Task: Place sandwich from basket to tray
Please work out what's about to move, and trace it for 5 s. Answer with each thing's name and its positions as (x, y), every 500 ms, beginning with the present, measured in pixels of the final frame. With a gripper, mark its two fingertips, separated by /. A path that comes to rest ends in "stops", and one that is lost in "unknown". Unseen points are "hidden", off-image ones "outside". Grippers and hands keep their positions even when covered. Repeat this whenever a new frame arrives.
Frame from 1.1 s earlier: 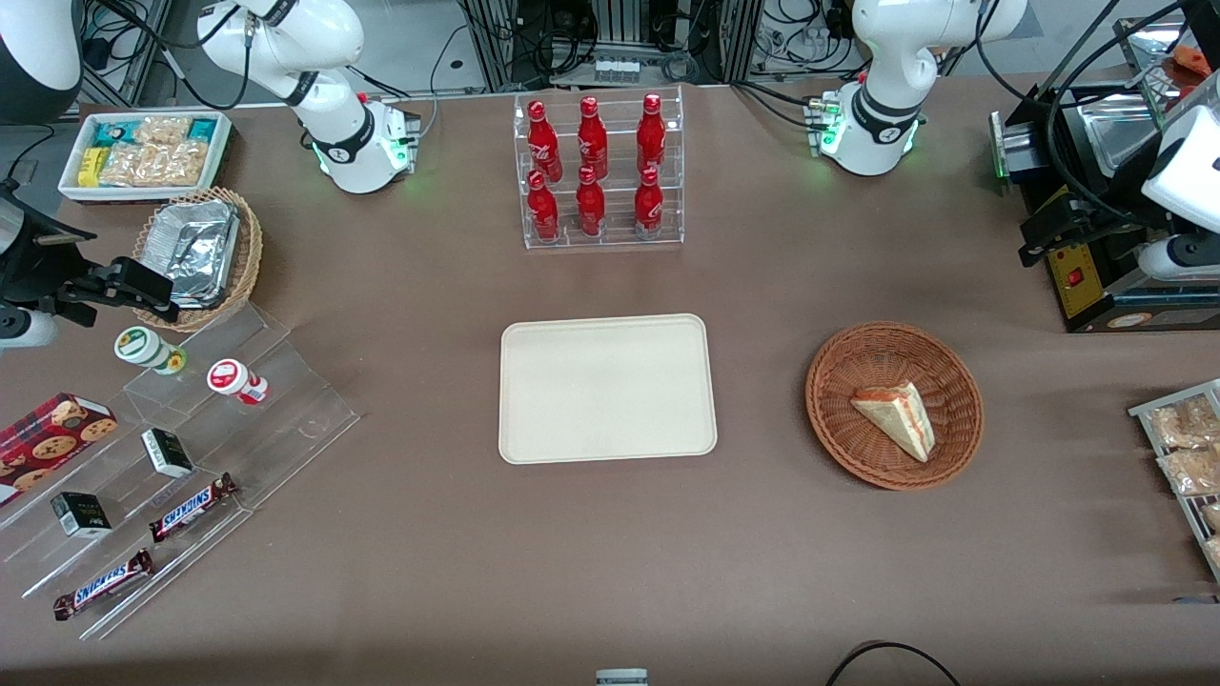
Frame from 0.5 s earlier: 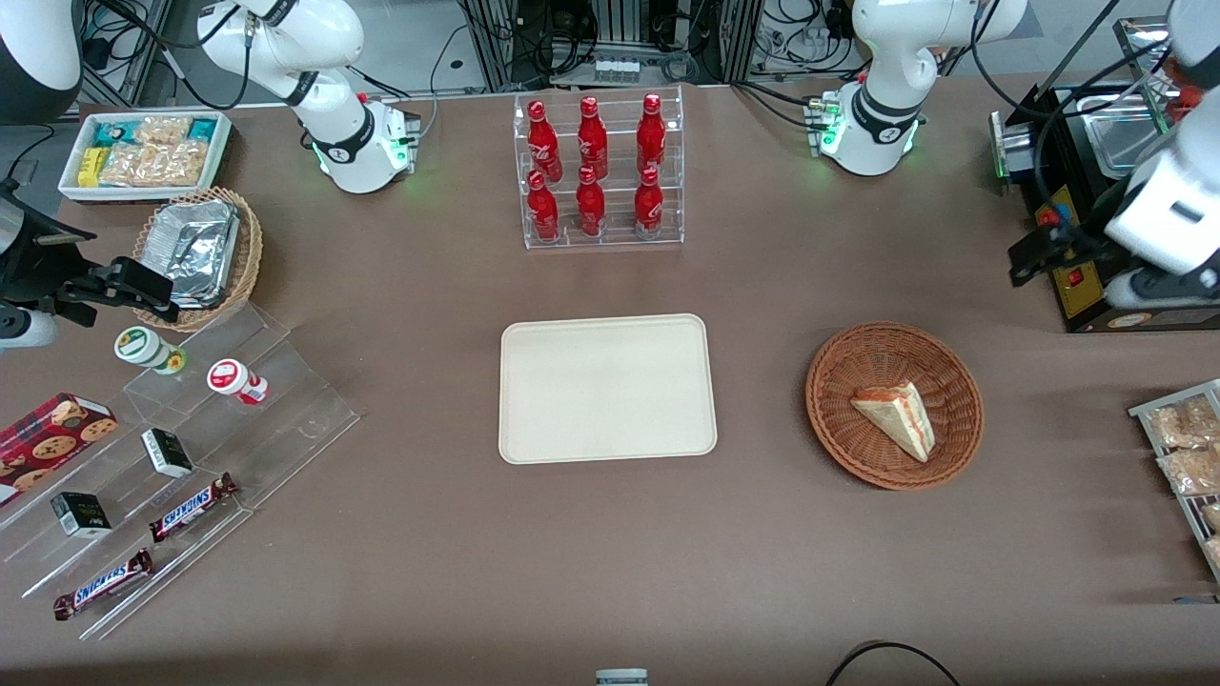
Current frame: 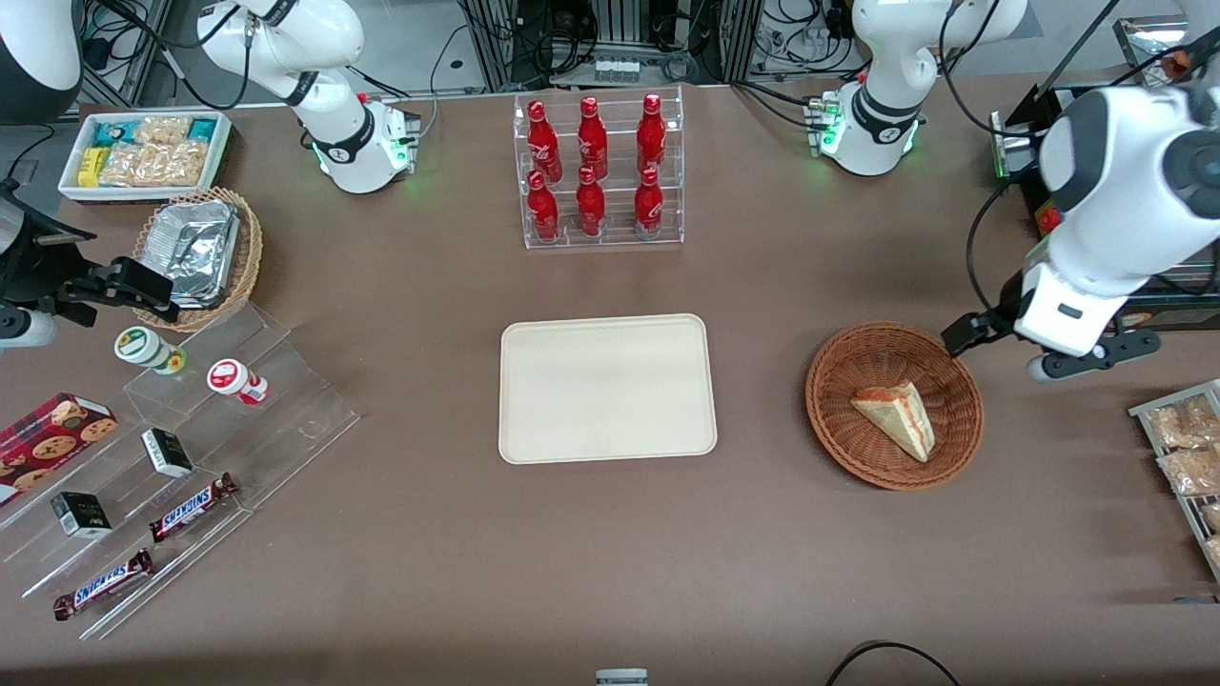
triangular sandwich: (898, 415) (898, 415) (898, 415) (898, 415) (901, 417) (880, 421) (766, 414) (675, 405) (615, 403) (602, 393) (602, 393)
gripper: (952, 353)/(1013, 335) (922, 393)/(964, 363) (890, 403)/(926, 371) (882, 409)/(915, 378) (890, 410)/(901, 399) (889, 400)/(897, 394) (749, 377)/(759, 374) (645, 372)/(655, 371) (611, 379)/(620, 377) (602, 370)/(610, 370) (583, 369)/(623, 365)

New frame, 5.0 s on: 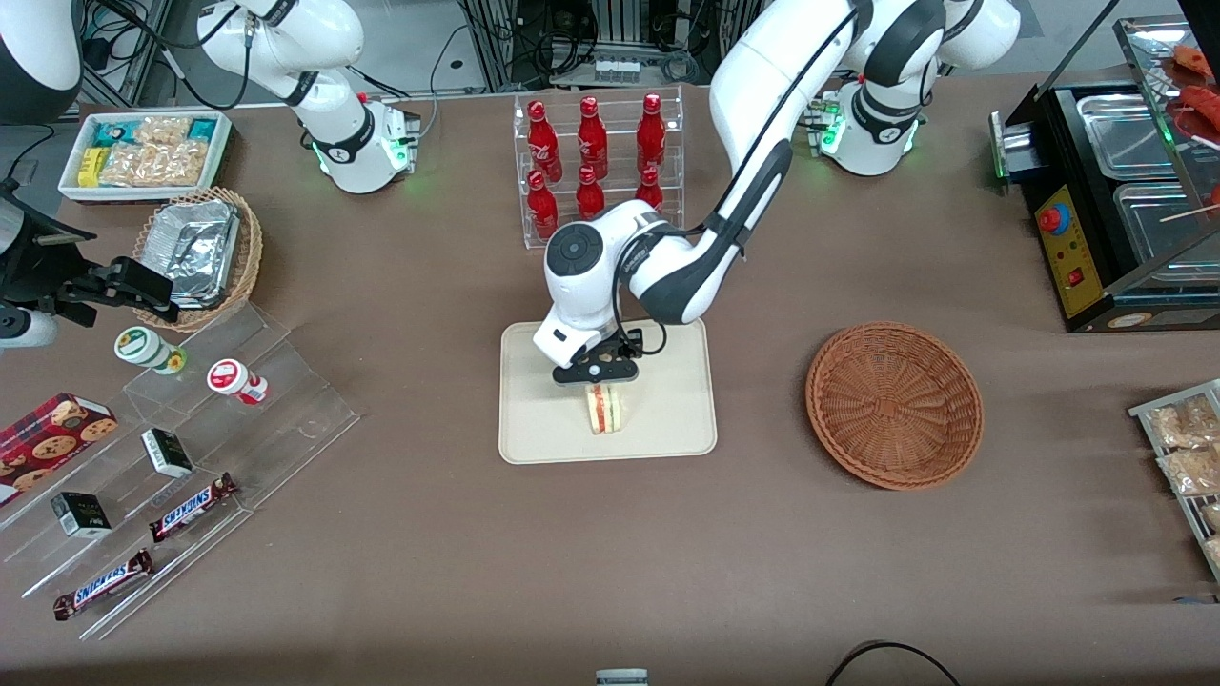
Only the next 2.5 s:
gripper: (583, 369)/(623, 365) (628, 384)/(688, 369) (763, 398)/(828, 372) (917, 345)/(992, 329) (1006, 279)/(1086, 274) (1040, 269)/(1121, 263)

